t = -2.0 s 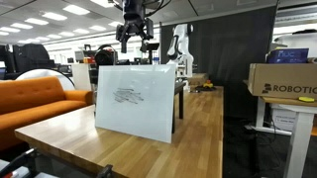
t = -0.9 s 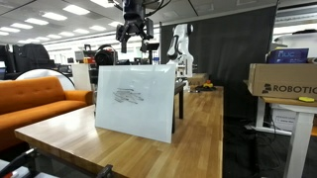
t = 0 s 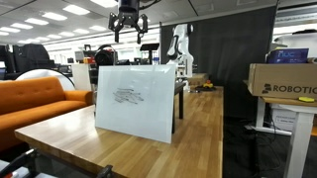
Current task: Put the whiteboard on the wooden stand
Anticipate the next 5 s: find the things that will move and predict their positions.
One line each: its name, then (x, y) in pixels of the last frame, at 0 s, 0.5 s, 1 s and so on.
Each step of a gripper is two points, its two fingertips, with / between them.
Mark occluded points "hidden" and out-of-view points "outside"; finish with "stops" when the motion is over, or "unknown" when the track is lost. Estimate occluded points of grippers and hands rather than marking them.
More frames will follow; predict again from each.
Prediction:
gripper: (138, 44)/(118, 43) (142, 52)/(120, 48) (144, 52)/(124, 49) (143, 54)/(126, 51) (146, 59)/(132, 56) (146, 66)/(132, 62) (142, 69)/(129, 63) (139, 70)/(126, 63) (136, 71)/(123, 64) (138, 73)/(126, 68) (138, 76)/(126, 71)

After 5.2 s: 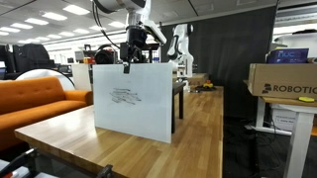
whiteboard with scribbles: (132, 99) (129, 100) (125, 101) (121, 98) (115, 86) (113, 73) (114, 63) (117, 53) (120, 41) (128, 38) (134, 41)
gripper: (136, 77)/(127, 74) (133, 79)/(130, 78) (130, 81)/(130, 80) (127, 75)/(126, 75) (119, 61)/(118, 60) (114, 47)/(113, 46) (118, 35)/(117, 34) (122, 30)/(121, 29) (123, 16)/(122, 15) (132, 13)/(131, 12) (138, 19)/(138, 18)

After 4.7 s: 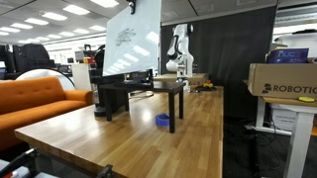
whiteboard with scribbles: (131, 39) (135, 42) (139, 44) (140, 46) (141, 48) (142, 49) (142, 50) (143, 51) stops
gripper: (135, 15)/(134, 14) (140, 21)/(140, 20) (145, 22)/(144, 21) (146, 24)/(145, 23) (147, 27)/(146, 27) (146, 29)/(145, 29) (144, 29)/(144, 29) (148, 30)/(147, 29) (149, 31)/(149, 31) stops

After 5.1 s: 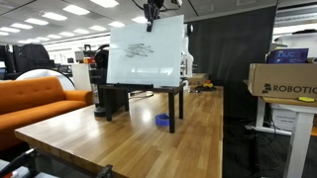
whiteboard with scribbles: (145, 53) (146, 54) (145, 58) (145, 59) stops
gripper: (150, 33)/(150, 32) (151, 34)/(151, 34) (155, 46)/(152, 43) (157, 48)/(150, 41) (157, 47)/(148, 39) (156, 45)/(146, 38) (156, 41)/(146, 35) (156, 33)/(146, 29) (153, 19)/(139, 16) (149, 9)/(132, 7) (141, 5)/(122, 2)

